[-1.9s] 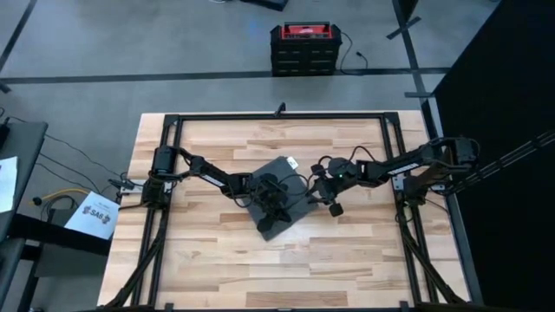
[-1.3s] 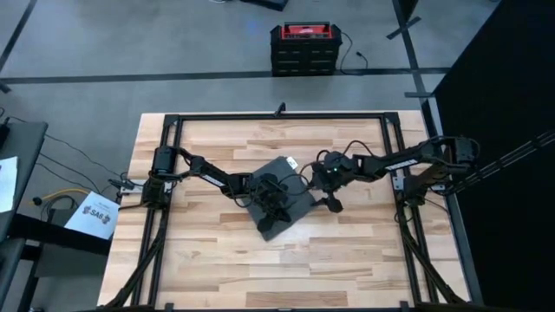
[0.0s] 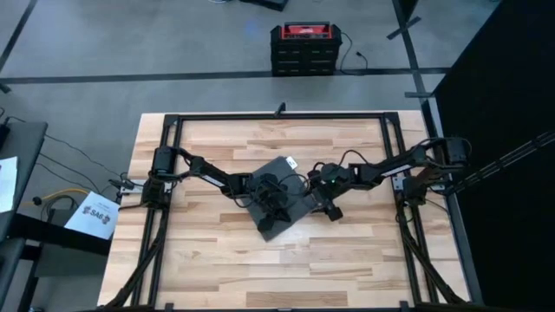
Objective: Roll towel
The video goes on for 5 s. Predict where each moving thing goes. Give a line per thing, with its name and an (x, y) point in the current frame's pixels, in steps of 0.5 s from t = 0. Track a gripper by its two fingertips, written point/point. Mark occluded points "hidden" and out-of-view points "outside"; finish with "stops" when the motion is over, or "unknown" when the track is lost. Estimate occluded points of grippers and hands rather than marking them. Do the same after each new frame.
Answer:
dark grey towel: (277, 198) (278, 198) (279, 198) (279, 197) (280, 197) (278, 198) (272, 203) (266, 205) stops
left gripper: (290, 221)/(290, 219) (290, 221)/(291, 220) (290, 222)/(291, 220) (290, 222)/(291, 220) (290, 222)/(291, 220) (288, 223)/(289, 222) (276, 230)/(278, 229) (268, 233)/(270, 231) stops
right gripper: (311, 211)/(304, 195) (311, 210)/(305, 198) (310, 208)/(307, 202) (310, 206)/(309, 204) (311, 203)/(311, 199) (317, 205)/(316, 194) (308, 218)/(304, 203) (298, 226)/(292, 209) (293, 227)/(288, 211) stops

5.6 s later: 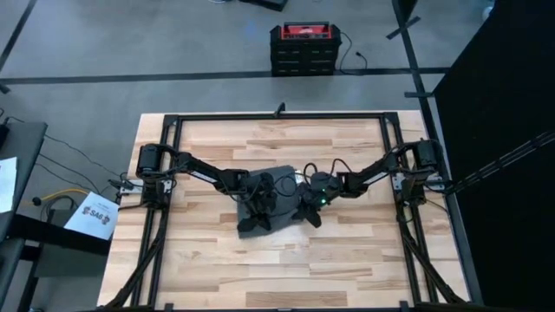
dark grey towel: (268, 201) (273, 198) (278, 196) (281, 193) (285, 191) stops
left gripper: (269, 231)/(271, 229) (270, 229)/(272, 227) (271, 227)/(273, 225) (274, 225)/(276, 223) (280, 224)/(281, 222) stops
right gripper: (292, 218)/(291, 216) (296, 218)/(295, 215) (300, 217)/(299, 214) (302, 217)/(301, 214) (308, 215)/(307, 213) (313, 214)/(312, 211) (324, 210)/(321, 205) (320, 207)/(315, 200) (320, 205)/(316, 191) (320, 209)/(317, 192) (320, 214)/(318, 196)

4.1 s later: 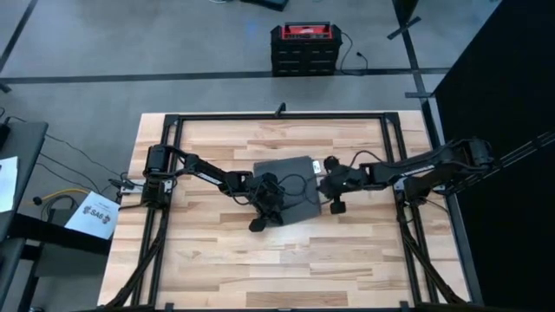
dark grey towel: (287, 191) (288, 192) (288, 192) (289, 193) (290, 192) (293, 190) (293, 190) (293, 190) (299, 187) stops
left gripper: (282, 224)/(284, 223) (282, 224)/(284, 223) (283, 224)/(284, 223) (284, 224)/(285, 222) (286, 219)/(288, 218) (282, 218)/(293, 207) (288, 215)/(291, 211) (292, 215)/(294, 212) (300, 210)/(301, 207) stops
right gripper: (320, 205)/(317, 189) (320, 210)/(317, 193) (320, 214)/(318, 197) (321, 211)/(320, 207) (322, 210)/(321, 207) (322, 210)/(321, 207) (322, 210)/(321, 207) (322, 210)/(321, 207) (322, 210)/(321, 207) (322, 210)/(321, 207) (325, 217)/(324, 214)

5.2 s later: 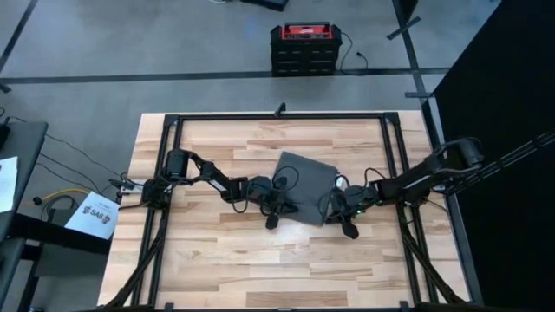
dark grey towel: (303, 189) (303, 191) (303, 192) (304, 193) (304, 195) (305, 197) stops
right gripper: (326, 220)/(326, 218) (320, 204)/(320, 201) (310, 224)/(310, 222) (312, 225)/(312, 223) (314, 220)/(314, 217) (317, 214)/(317, 211) (315, 215)/(315, 212) (310, 221)/(310, 218) (306, 227)/(306, 224) (308, 228)/(308, 226) (310, 230)/(310, 227)

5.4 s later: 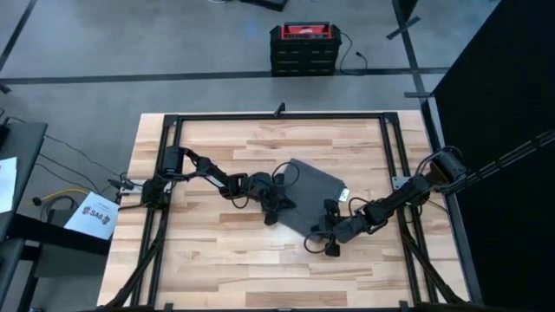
dark grey towel: (308, 200) (308, 199) (305, 196) (303, 193) (302, 190) (305, 188) (308, 190) (305, 193) (304, 196) (303, 197) (300, 203)
left gripper: (295, 207)/(296, 205) (296, 209)/(297, 206) (295, 205)/(296, 202) (295, 200)/(296, 198) (289, 196)/(290, 193) (284, 188)/(285, 185) (286, 186)/(287, 184) (279, 199)/(280, 196) (291, 224)/(294, 215) (305, 226)/(311, 215) (306, 234)/(308, 232)
right gripper: (310, 230)/(310, 227) (320, 230)/(321, 227) (312, 222)/(313, 219) (304, 214)/(306, 211) (300, 207)/(301, 205) (304, 206)/(306, 203) (312, 208)/(313, 205) (316, 209)/(318, 206) stops

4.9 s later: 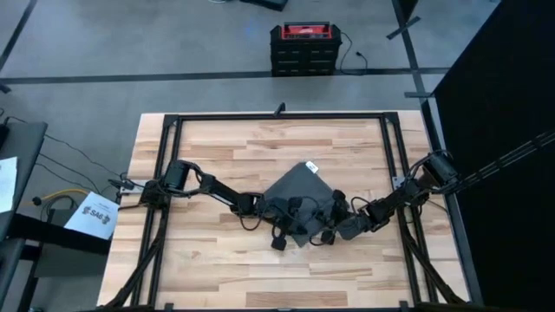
dark grey towel: (300, 203) (301, 204) (304, 200) (299, 189) (294, 183) (293, 185) (297, 187) stops
left gripper: (306, 234)/(308, 231) (306, 235)/(308, 232) (307, 229)/(308, 227) (307, 214)/(307, 211) (307, 201)/(306, 199) (310, 198)/(307, 196) (313, 211)/(311, 208) (314, 214)/(312, 211) (318, 208)/(318, 197) (323, 204)/(323, 191) (323, 204)/(323, 200)
right gripper: (313, 213)/(315, 211) (326, 206)/(328, 203) (332, 213)/(336, 197) (330, 207)/(333, 196) (317, 197)/(319, 191) (308, 192)/(309, 188) (311, 190)/(311, 187) (313, 189)/(313, 186) (313, 189)/(313, 186) (316, 188)/(316, 185) (328, 185)/(329, 182)

